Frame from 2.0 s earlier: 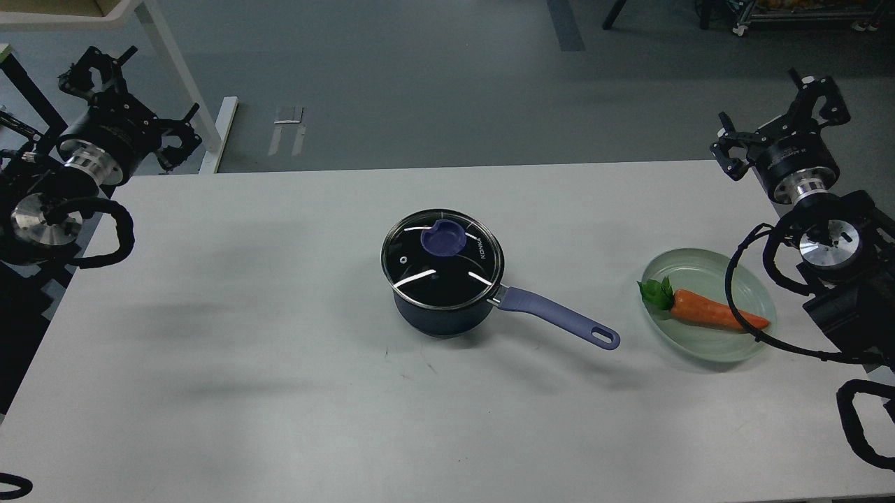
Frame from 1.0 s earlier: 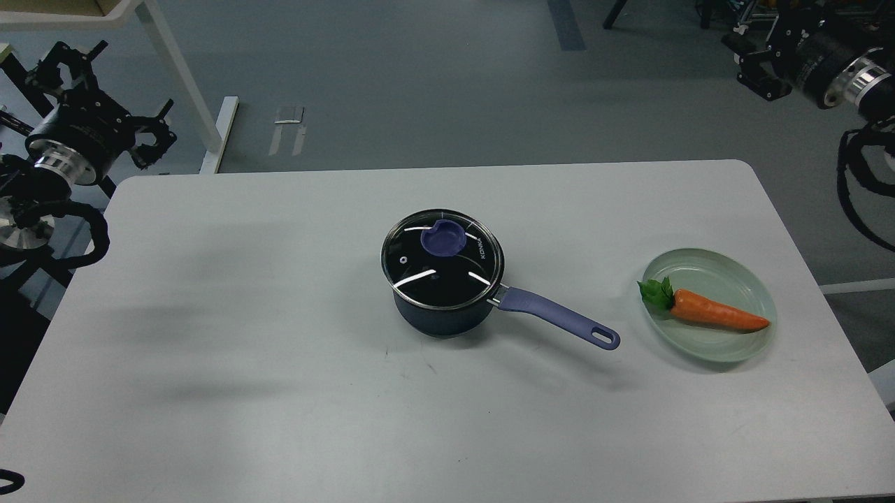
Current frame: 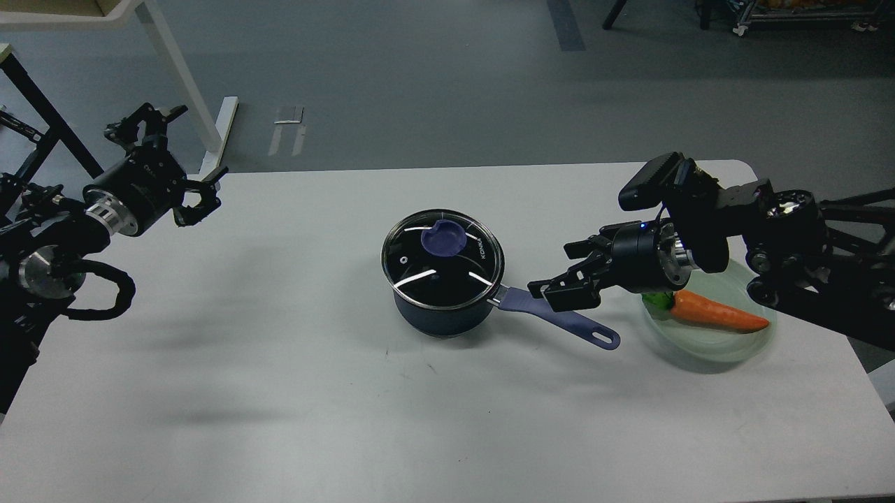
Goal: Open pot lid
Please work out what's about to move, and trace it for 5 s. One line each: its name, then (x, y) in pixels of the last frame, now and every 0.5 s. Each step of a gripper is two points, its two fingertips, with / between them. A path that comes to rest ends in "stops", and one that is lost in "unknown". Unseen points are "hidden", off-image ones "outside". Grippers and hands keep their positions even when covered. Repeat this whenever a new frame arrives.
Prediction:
glass lid with blue knob: (443, 258) (443, 258) (443, 258) (443, 256) (441, 257) (439, 258) (432, 262) stops
robot's left gripper: (175, 109)/(215, 164) (181, 103)/(219, 160) (187, 103)/(223, 160) (272, 80)/(274, 137) (443, 169)/(401, 163) (447, 257)/(409, 224) (451, 254)/(413, 221) (448, 247)/(418, 221) (445, 252)/(417, 227) (448, 256)/(417, 227) (445, 265)/(417, 239)
robot's right gripper: (530, 279)/(563, 246) (543, 338)/(563, 301) (546, 332)/(554, 315) (546, 324)/(553, 312) (544, 323)/(551, 312) (542, 326)/(548, 315) (534, 329)/(540, 317) stops

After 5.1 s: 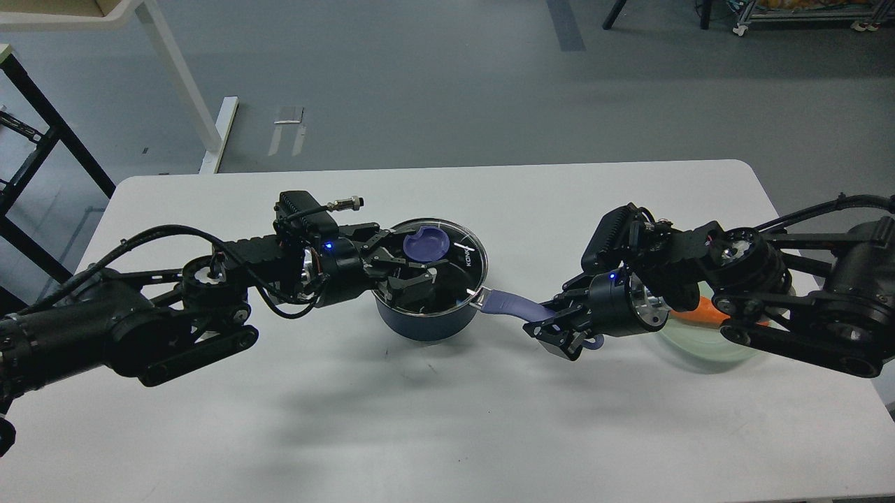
glass lid with blue knob: (428, 267) (428, 263) (366, 274) (285, 294) (204, 314) (193, 320) (204, 328) stops
robot's left gripper: (445, 264)/(419, 240) (440, 254)/(421, 237) (416, 225)/(398, 208) (255, 226)/(235, 210) (213, 300)/(192, 287) (203, 312)/(174, 296) (205, 314)/(165, 290) (166, 186)/(122, 194) (163, 92)/(162, 141) (191, 82)/(223, 135) (212, 75)/(258, 123)
robot's right gripper: (529, 328)/(535, 317) (528, 328)/(535, 316) (528, 324)/(535, 313) (544, 315)/(551, 304) (540, 321)/(547, 311) (540, 331)/(546, 320) (536, 340)/(554, 311) (510, 276)/(545, 243) (584, 41)/(605, 80) (718, 1)/(684, 69) (694, 72)/(636, 111)

